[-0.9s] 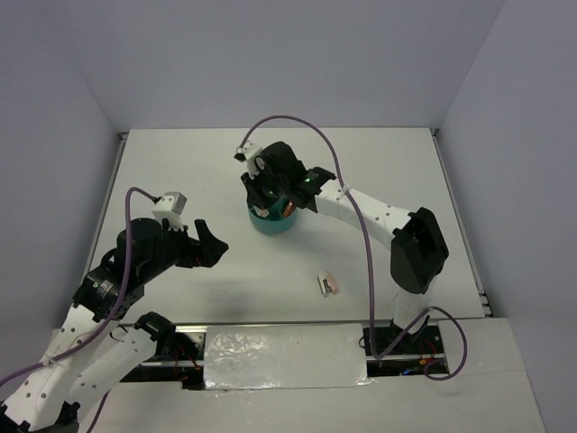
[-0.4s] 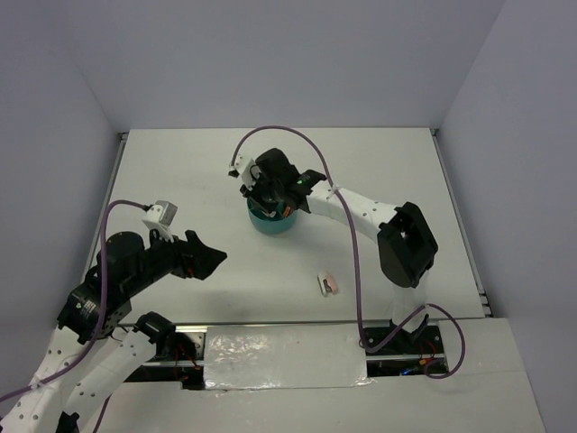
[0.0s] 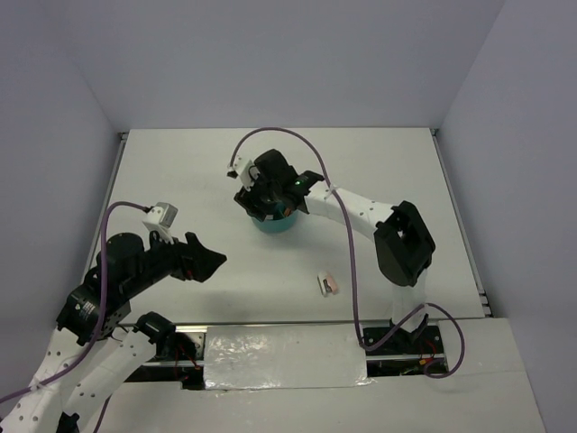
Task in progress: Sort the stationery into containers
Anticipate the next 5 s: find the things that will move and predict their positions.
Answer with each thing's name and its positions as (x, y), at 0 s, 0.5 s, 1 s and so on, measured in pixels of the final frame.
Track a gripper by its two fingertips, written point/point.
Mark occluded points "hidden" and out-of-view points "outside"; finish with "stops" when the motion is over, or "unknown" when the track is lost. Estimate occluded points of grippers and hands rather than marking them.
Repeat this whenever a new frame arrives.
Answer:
pink and white mini stapler: (328, 284) (328, 284) (328, 284) (317, 284) (288, 277) (254, 252) (255, 248) (254, 229) (254, 210) (254, 193) (255, 196)
robot's left gripper: (201, 249)/(225, 255) (197, 245)/(224, 248) (207, 244)/(234, 246) (214, 243)/(240, 245) (230, 248)/(252, 242) (243, 245)/(258, 236) (243, 234)/(251, 231) (244, 182)/(254, 181) (246, 168)/(255, 167) (247, 181)/(261, 180) (232, 179)/(258, 175)
robot's right gripper: (249, 214)/(258, 197) (287, 197)/(317, 186) (325, 279)/(353, 276) (320, 290)/(337, 286) (286, 286)/(294, 281) (250, 259)/(258, 254) (244, 259)/(271, 245) (307, 241)/(336, 234) (330, 243)/(360, 237) (330, 242)/(361, 236) (335, 233)/(367, 229)

